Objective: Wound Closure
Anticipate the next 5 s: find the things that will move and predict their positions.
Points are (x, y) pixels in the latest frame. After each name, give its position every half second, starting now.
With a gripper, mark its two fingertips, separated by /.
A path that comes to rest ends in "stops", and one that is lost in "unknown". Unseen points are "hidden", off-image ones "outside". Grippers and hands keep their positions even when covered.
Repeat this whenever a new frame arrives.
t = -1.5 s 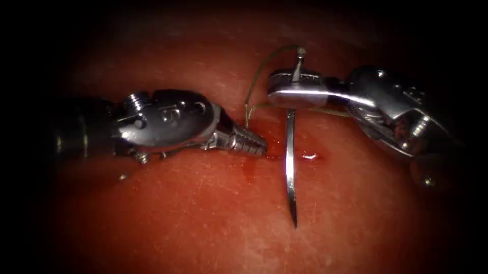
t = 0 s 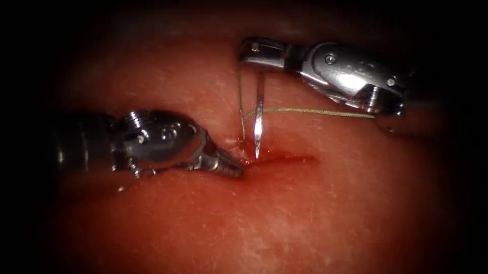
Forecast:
curved suture needle: (260, 103) (255, 111) (250, 118) (245, 126) (243, 129) (243, 131) (243, 129) (243, 129) (244, 127) (245, 129) (238, 145)
green suture thread: (286, 110) (290, 119) (295, 128) (299, 136) (299, 136) (299, 136) (298, 134) (297, 134) (298, 134) (298, 133) (294, 134)
left gripper: (243, 170)/(240, 177) (244, 185)/(241, 193) (244, 200)/(241, 208) (245, 215)/(242, 224) (242, 209)/(239, 217) (238, 209)/(235, 217) (237, 212)/(234, 220) (234, 214)/(231, 221) stops
right gripper: (241, 43)/(238, 58) (238, 52)/(234, 67) (234, 61)/(230, 77) (231, 69)/(226, 87) (228, 69)/(225, 82) (228, 68)/(225, 81) (227, 68)/(224, 79) (226, 72)/(223, 83) (230, 70)/(227, 81) (230, 73)/(228, 85) (219, 98)/(216, 111)

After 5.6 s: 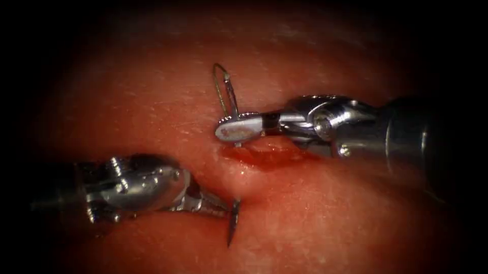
curved suture needle: (237, 158) (258, 148) (259, 151) (258, 154) (252, 158) (247, 200) (239, 157) (230, 92) (199, 40) (196, 48) (180, 26)
green suture thread: (294, 135) (300, 132) (300, 133) (296, 133) (293, 131) (287, 128) (279, 114) (270, 98) (249, 80) (249, 84) (244, 84)
left gripper: (233, 211)/(229, 218) (239, 175)/(228, 211) (257, 192)/(247, 221) (264, 205)/(256, 229) (266, 210)/(259, 229) (275, 223)/(273, 244) (256, 185)/(252, 213) (229, 134)/(221, 169) (190, 75)/(182, 113) (188, 84)/(181, 123) (166, 56)/(159, 96)
right gripper: (219, 122)/(216, 133) (251, 108)/(256, 135) (253, 103)/(258, 129) (248, 102)/(252, 129) (269, 105)/(271, 136) (286, 94)/(287, 128) (279, 109)/(281, 148) (267, 130)/(270, 177) (237, 151)/(236, 195) (239, 148)/(233, 193) (240, 139)/(235, 186)

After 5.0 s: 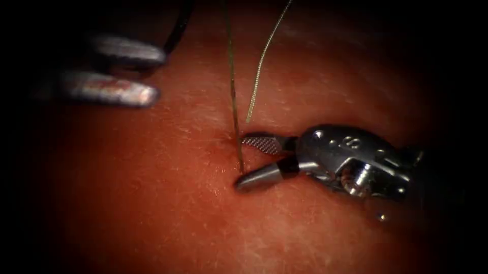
curved suture needle: (180, 26) (181, 27) (181, 27) (179, 58) (170, 94) hidden hidden hidden (85, 59) (96, 67) (97, 70)
green suture thread: (244, 84) (244, 84) (245, 84) (245, 104) (230, 141) (213, 149) (213, 126) (221, 118) (223, 126) (212, 156) (203, 162)
left gripper: (166, 56)/(159, 96) (167, 56)/(159, 97) (167, 56)/(159, 99) (166, 95)/(159, 131) (152, 140)/(146, 170) outside outside outside (55, 93)/(47, 118) (66, 101)/(62, 125) (69, 105)/(64, 129)
right gripper: (240, 139)/(235, 186) (241, 137)/(236, 182) (228, 139)/(222, 186) (224, 180)/(220, 209) (223, 215)/(222, 227) outside (300, 184)/(310, 251) (255, 152)/(255, 211) (246, 197)/(246, 209) (215, 272)/(217, 273) outside

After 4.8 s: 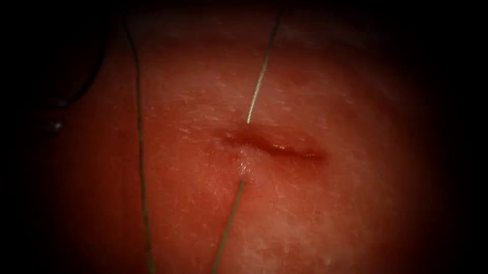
curved suture needle: (96, 68) (99, 73) (101, 76) hidden (66, 115) (83, 114) (85, 108) (86, 107) (87, 111) (93, 116) (98, 119)
green suture thread: (191, 164) (222, 160) (235, 167) (225, 183) (225, 190) (235, 178) (227, 174) (222, 174) (224, 174) (231, 176) (235, 177)
left gripper: (67, 103)/(62, 127) (71, 108)/(67, 133) (74, 112)/(69, 136) outside (34, 155)/(29, 176) (43, 161)/(38, 181) (45, 153)/(38, 173) (45, 151)/(38, 172) (45, 154)/(39, 174) (50, 159)/(43, 179) (56, 161)/(49, 180)
right gripper: outside outside (308, 192)/(329, 261) (296, 164)/(301, 232) (252, 156)/(251, 207) (248, 179)/(248, 197) (251, 246)/(253, 257) outside outside (325, 98)/(319, 153) (269, 69)/(258, 99)

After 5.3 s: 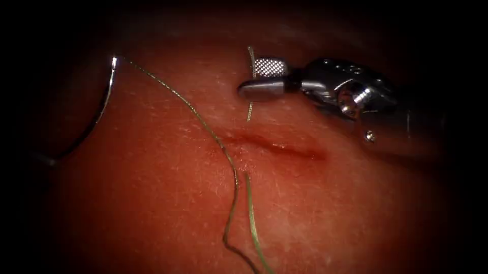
curved suture needle: (98, 119) (92, 123) (83, 128) (74, 133) (73, 135) (74, 135) (74, 135) (74, 135) (74, 135) (74, 137) (65, 149)
green suture thread: (235, 177) (240, 182) (248, 188) (255, 195) (236, 212) (236, 211) (236, 210) (236, 209) (236, 208) (242, 199) (263, 156)
left gripper: (56, 161)/(49, 180) outside outside outside outside (119, 70)/(101, 135) (135, 96)/(118, 153) (145, 108)/(130, 158) (147, 106)/(132, 153) (154, 112)/(141, 153) (153, 119)/(149, 129)
right gripper: (249, 65)/(238, 90) (244, 58)/(241, 72) (251, 45)/(247, 67) (259, 31)/(254, 63) (264, 35)/(258, 67) (266, 37)/(261, 71) (266, 39)/(261, 72) (265, 40)/(259, 73) (264, 40)/(258, 75) (264, 40)/(258, 76) (269, 41)/(264, 77)

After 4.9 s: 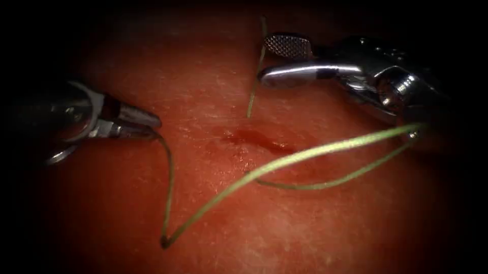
curved suture needle: (72, 148) (37, 155) (54, 147) (71, 139) (81, 134) (82, 132) (54, 172) (37, 196) hidden hidden hidden
green suture thread: (263, 169) (264, 107) (271, 94) (278, 82) (263, 88) (213, 122) (244, 98) (257, 89) (246, 103) (226, 107) (232, 110)
left gripper: (161, 123)/(156, 134) (121, 100)/(118, 111) (151, 94)/(148, 105) (180, 89)/(177, 98) (204, 87)/(201, 96) (219, 90)/(217, 100) (192, 135)/(190, 144) (163, 170)/(161, 179) (132, 188)/(130, 201) (101, 75)/(98, 93) outside
right gripper: (264, 41)/(258, 76) (290, 42)/(284, 81) (266, 65)/(262, 94) (242, 89)/(239, 108) (194, 100)/(192, 129) (111, 94)/(108, 162) (164, 45)/(149, 105) (205, 22)/(182, 75) (227, 37)/(202, 87) (205, 64)/(184, 115) (181, 102)/(167, 158)

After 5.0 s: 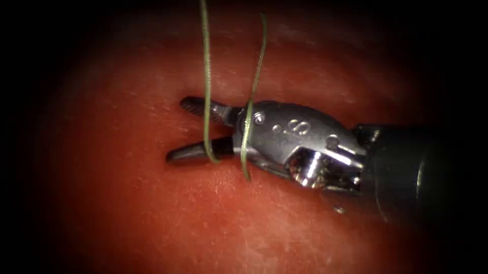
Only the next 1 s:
right gripper: (181, 102)/(167, 158) (167, 110)/(163, 169) (156, 116)/(159, 179)

